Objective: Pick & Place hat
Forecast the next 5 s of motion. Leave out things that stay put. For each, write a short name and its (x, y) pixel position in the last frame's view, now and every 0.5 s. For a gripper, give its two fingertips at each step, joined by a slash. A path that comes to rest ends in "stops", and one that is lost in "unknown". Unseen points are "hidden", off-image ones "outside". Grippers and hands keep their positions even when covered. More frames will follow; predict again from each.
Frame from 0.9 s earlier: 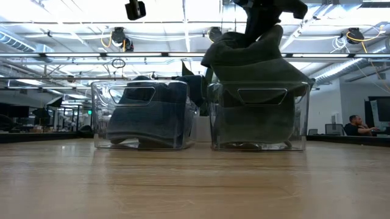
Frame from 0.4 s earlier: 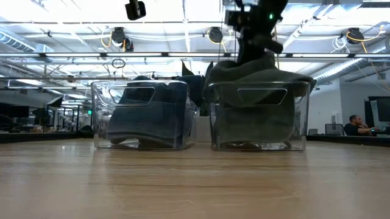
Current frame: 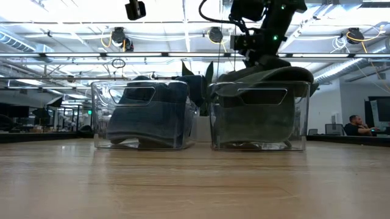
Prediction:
olive green cap: (263, 83) (263, 84) (263, 84) (261, 84) (252, 82) (248, 81) (245, 90) (243, 93) stops
clear bin with green caps: (258, 116) (258, 116) (258, 116) (255, 115) (240, 115) (233, 115) stops
clear bin with blue caps: (144, 114) (144, 114) (144, 114) (144, 114) (142, 114) (134, 114) stops
robot's left gripper: outside outside outside outside outside outside outside outside outside (148, 2)/outside (117, 16)/(110, 11)
robot's right gripper: (248, 85)/(248, 85) (247, 75)/(244, 73) (289, 58)/(283, 58) (304, 82)/(303, 82) (286, 79)/(286, 79) (281, 68)/(281, 68) (256, 71)/(256, 71) (253, 83)/(253, 83) (254, 24)/(254, 24) (272, 20)/(272, 20) (286, 41)/(286, 41)

